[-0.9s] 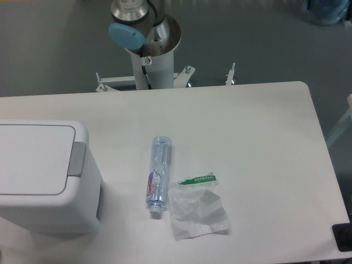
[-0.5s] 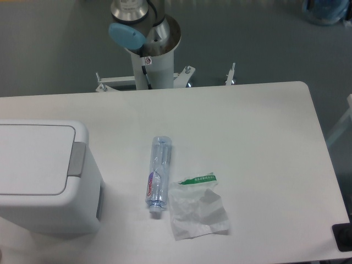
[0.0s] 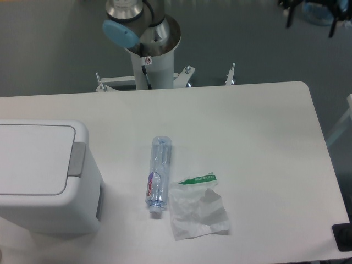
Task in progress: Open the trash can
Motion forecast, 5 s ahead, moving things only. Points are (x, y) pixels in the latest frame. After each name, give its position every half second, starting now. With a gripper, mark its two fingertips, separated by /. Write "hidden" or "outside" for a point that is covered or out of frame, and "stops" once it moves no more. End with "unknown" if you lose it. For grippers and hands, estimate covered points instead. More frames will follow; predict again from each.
white trash can lid: (34, 160) (34, 160) (34, 160) (34, 160) (34, 160) (34, 160) (34, 160) (34, 160) (34, 160) (34, 160) (26, 152)
gripper: (335, 31)/(294, 23) (291, 64)/(247, 59) (240, 100)/(197, 98) (190, 142)/(145, 140) (156, 159)/(111, 156) (133, 165)/(90, 160) (127, 165)/(84, 160) (127, 166)/(84, 161) (125, 168)/(82, 164) stops

